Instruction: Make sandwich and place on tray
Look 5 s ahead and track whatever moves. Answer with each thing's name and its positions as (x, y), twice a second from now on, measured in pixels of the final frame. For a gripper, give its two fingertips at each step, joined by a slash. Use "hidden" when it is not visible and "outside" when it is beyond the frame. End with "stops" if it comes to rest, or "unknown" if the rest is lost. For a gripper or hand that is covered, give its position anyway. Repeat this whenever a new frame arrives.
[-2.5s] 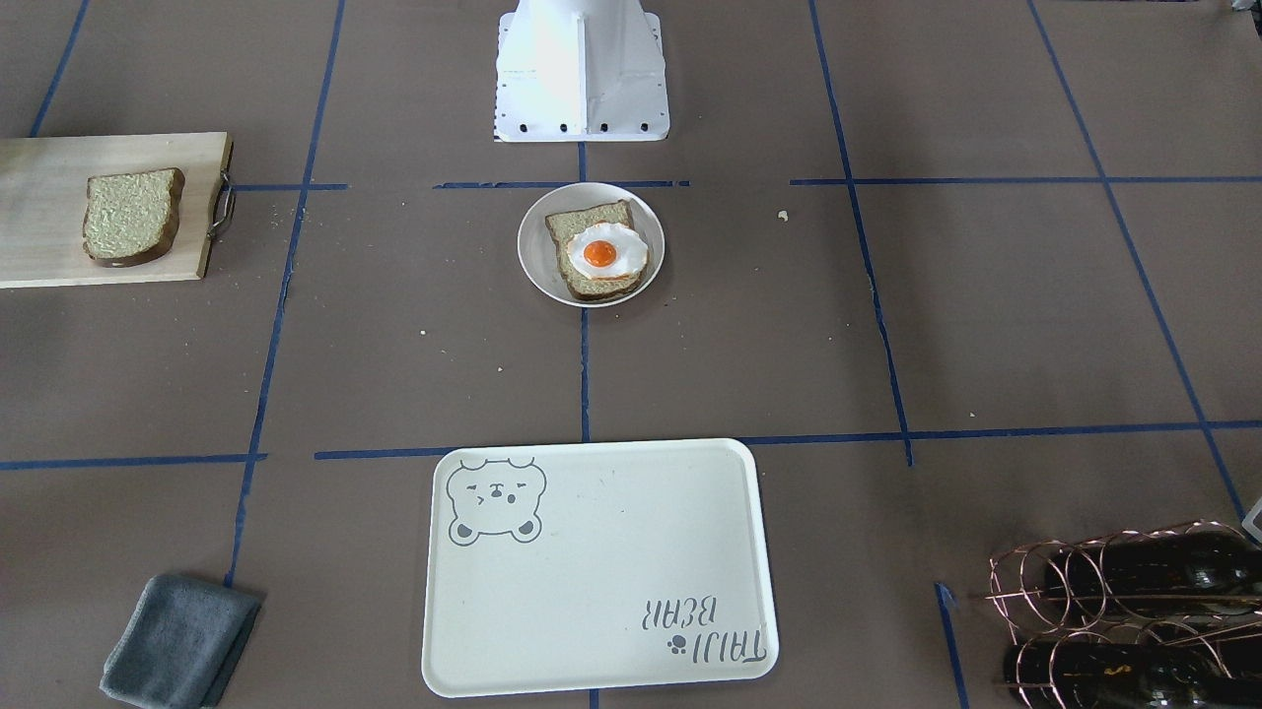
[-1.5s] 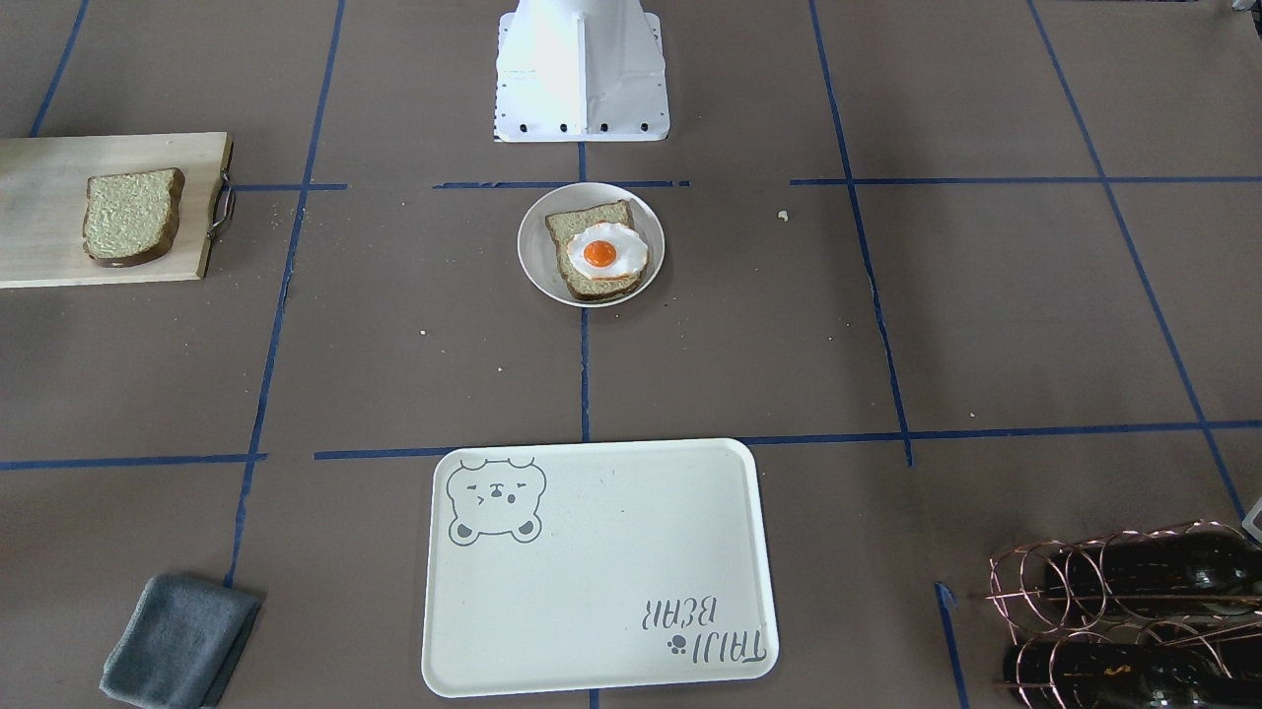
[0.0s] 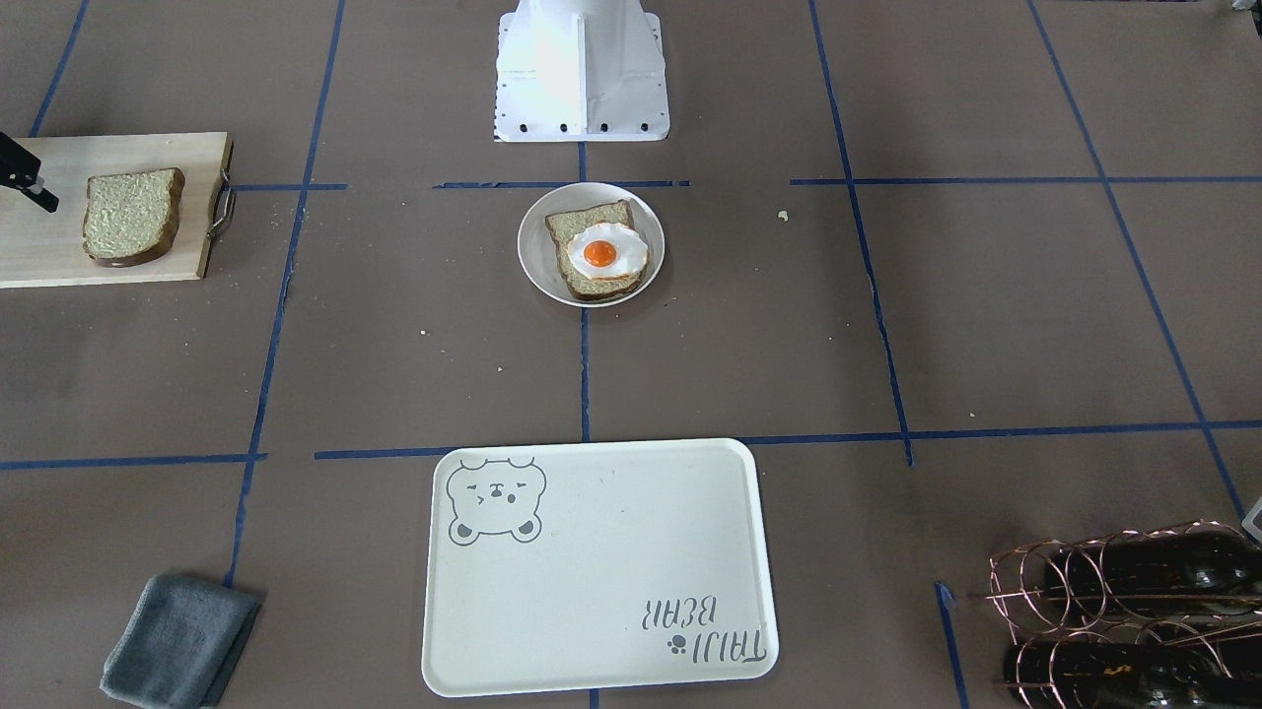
plain bread slice: (132, 217) (132, 217) (132, 217) (132, 217) (132, 217) (132, 217) (132, 217) (138, 213) (206, 237) (280, 264) (366, 281)
robot's right gripper: (70, 211)/(14, 231) (86, 206)/(43, 222) (91, 199)/(52, 213) (100, 197)/(62, 212) (108, 198)/(72, 211) (111, 198)/(80, 210) (103, 203)/(94, 207) (101, 197)/(99, 199) (105, 175)/(103, 176) (152, 206)/(150, 207) (332, 264)/(331, 265)

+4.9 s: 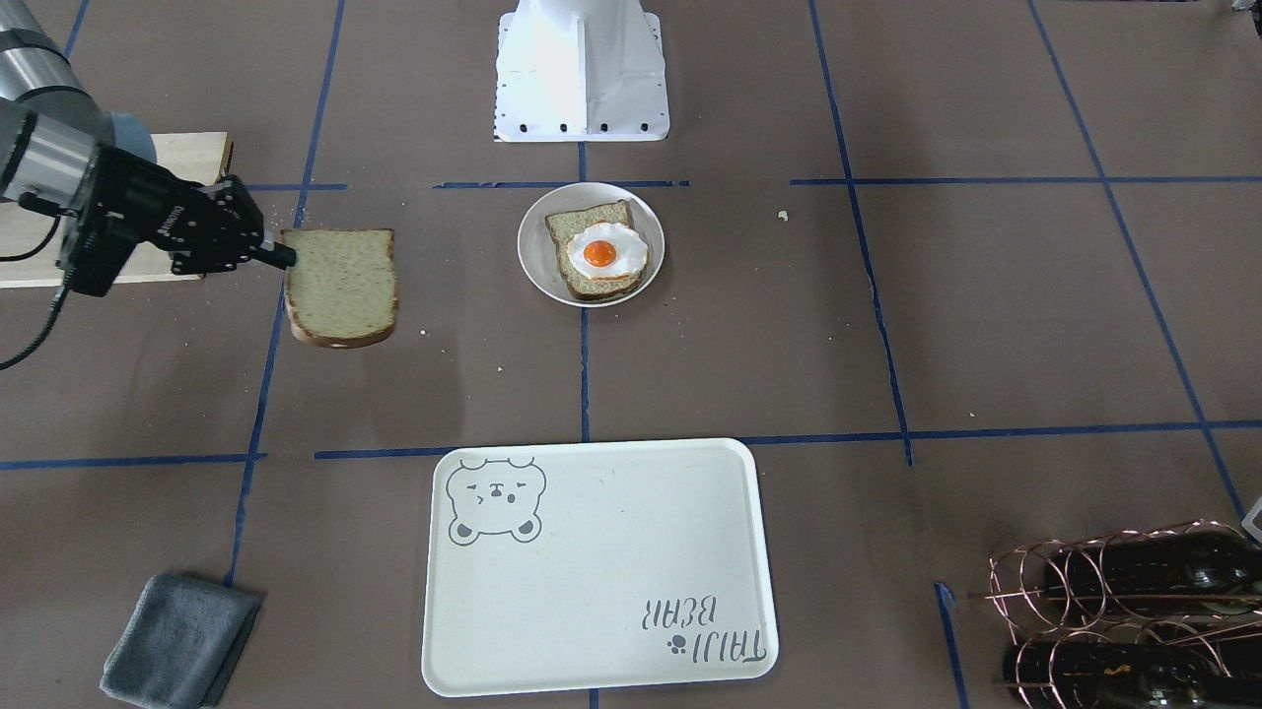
plain bread slice: (341, 286) (477, 260) (599, 237) stops
robot's left gripper: outside outside outside outside outside outside outside outside (1158, 323)/(1080, 273) (973, 330)/(902, 287) (834, 289)/(768, 264)
robot's right gripper: (290, 260)/(289, 261) (496, 244)/(495, 245) (562, 214)/(561, 215) (562, 219)/(561, 220) (567, 221)/(543, 242) (527, 255)/(471, 286) (408, 322)/(336, 345) (179, 352)/(93, 381) outside outside outside

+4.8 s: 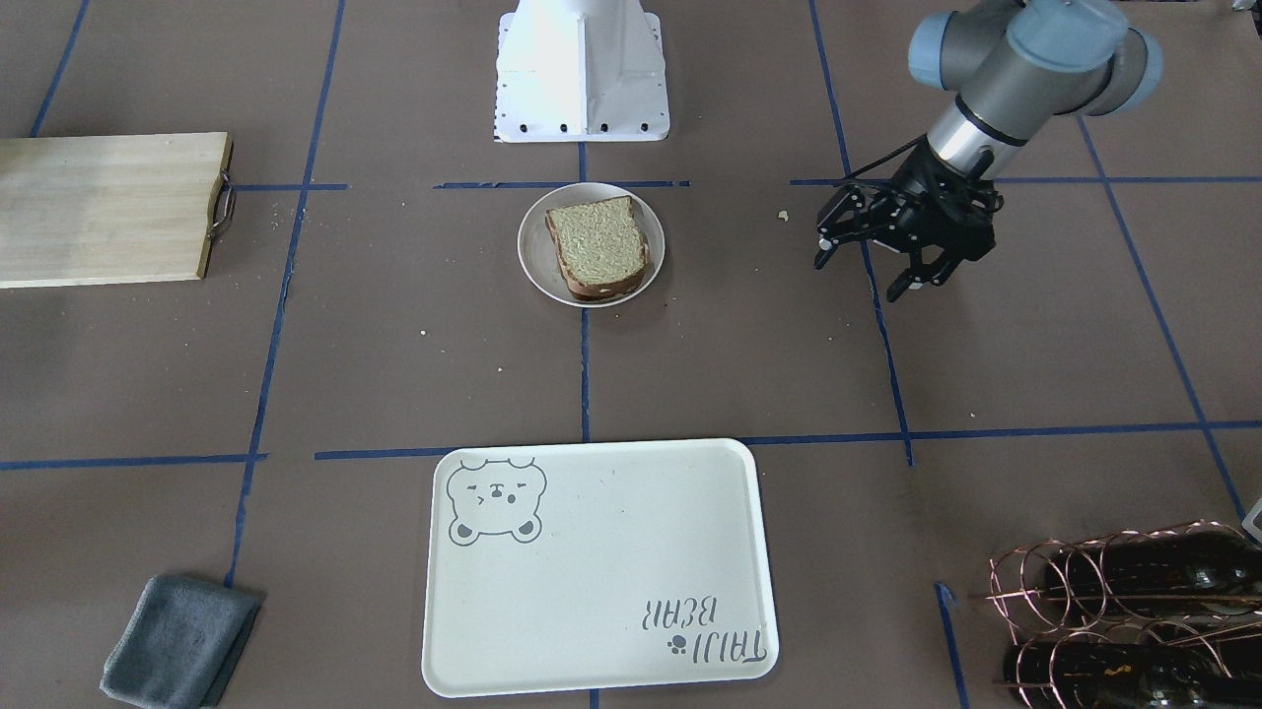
plain bread slice: (597, 244) (597, 244) (597, 244) (597, 244) (597, 244) (596, 246) (593, 274) (590, 308) (591, 410) (593, 520) (597, 556)
round white plate: (590, 244) (590, 244) (590, 244) (590, 244) (590, 244) (588, 246) (585, 275) (582, 310) (588, 409) (595, 515) (596, 546)
bread slice with egg topping: (596, 250) (596, 250) (596, 250) (596, 250) (596, 250) (594, 252) (591, 281) (588, 316) (592, 415) (596, 521) (597, 551)
robot's left gripper: (888, 308)/(820, 277) (767, 265)/(706, 250) (679, 251)/(645, 248) (660, 257)/(644, 256) (662, 259)/(646, 258) (653, 256)/(651, 256) (641, 251)/(639, 250) (657, 307)/(654, 307) (653, 446)/(650, 446) (669, 545)/(666, 545) (677, 560)/(672, 560)

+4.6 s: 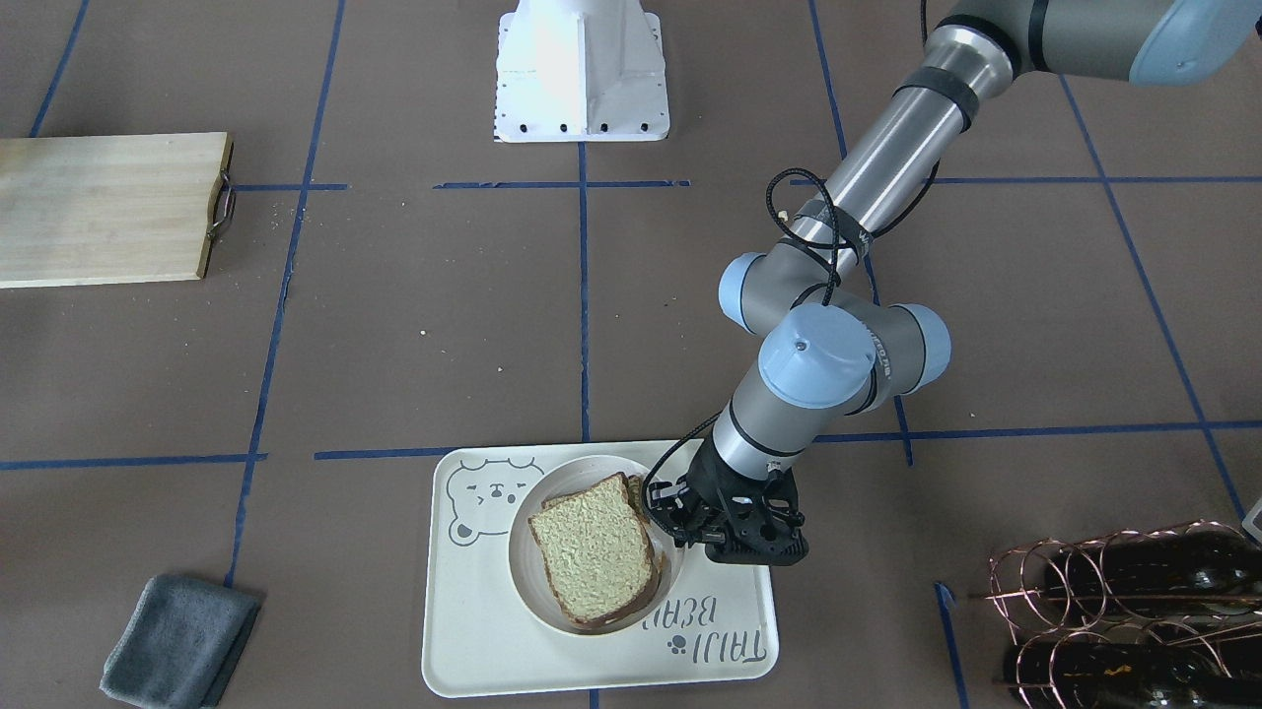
robot's left gripper: (675, 554)/(671, 554) (685, 562)/(666, 560) (760, 568)/(680, 551) (859, 465)/(769, 439) (1087, 393)/(985, 360) outside/(1242, 292) outside outside stops

